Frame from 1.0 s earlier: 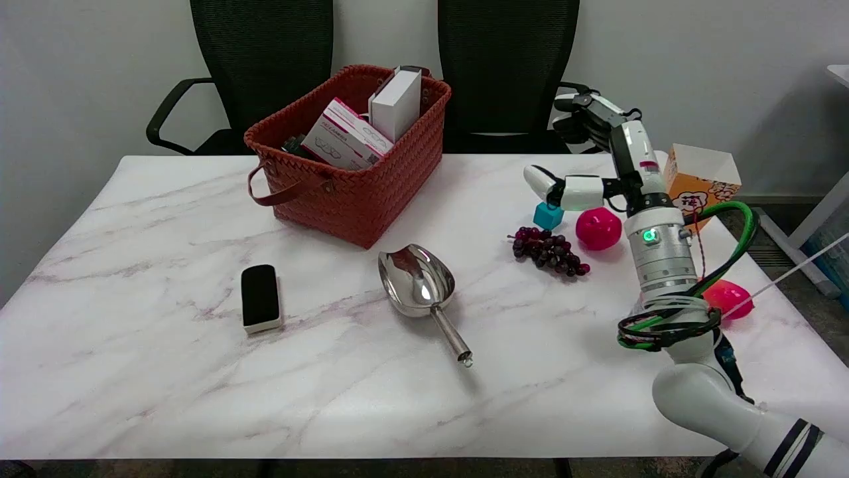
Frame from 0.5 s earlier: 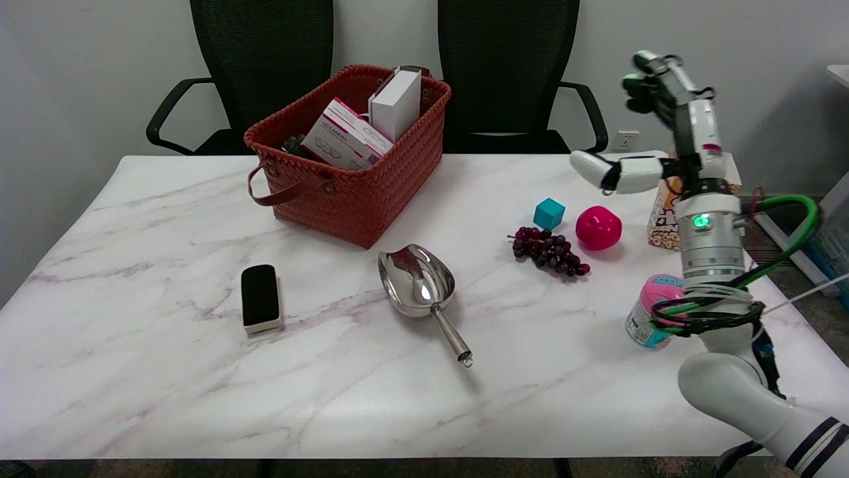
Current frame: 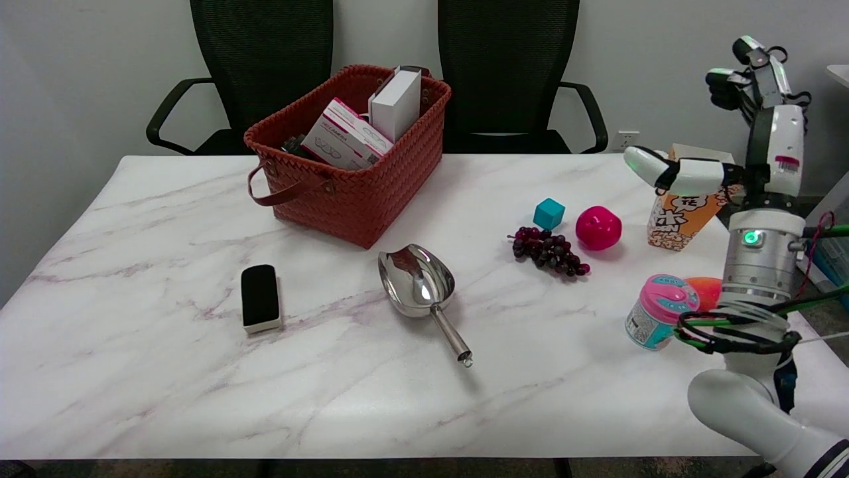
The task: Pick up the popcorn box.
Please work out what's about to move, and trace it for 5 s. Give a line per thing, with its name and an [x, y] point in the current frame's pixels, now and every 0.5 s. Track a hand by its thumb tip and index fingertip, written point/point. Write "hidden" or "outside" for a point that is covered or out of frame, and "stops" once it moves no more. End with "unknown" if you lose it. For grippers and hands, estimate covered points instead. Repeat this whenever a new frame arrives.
robot hand: [629, 154]/[739, 45] [644, 181]/[785, 89] [659, 208]/[831, 132] [675, 202]/[840, 152] [676, 190]/[823, 154] [673, 183]/[804, 155] [664, 182]/[780, 160] [658, 181]/[769, 159] [655, 181]/[763, 158] [663, 181]/[763, 158] [667, 181]/[765, 159]

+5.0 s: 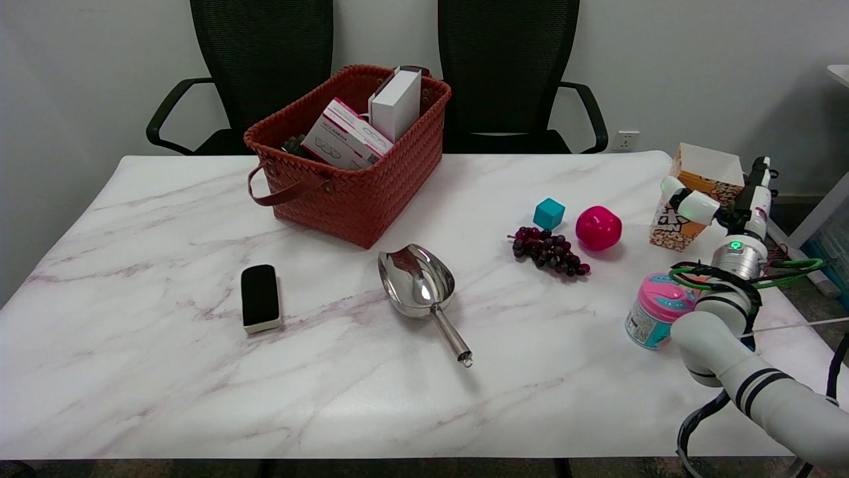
orange popcorn box: [695, 195] [700, 194] [690, 191] [687, 190] [685, 191] [687, 192] [687, 193] [687, 193] [686, 193] [686, 193] [682, 183]
robot hand: [667, 181]/[765, 159] [679, 181]/[768, 161] [683, 178]/[763, 156] [681, 175]/[749, 153] [676, 177]/[742, 155] [665, 182]/[744, 160] [660, 186]/[740, 169] [655, 188]/[734, 177] [658, 193]/[724, 185] [665, 193]/[719, 187] [662, 183]/[716, 177]

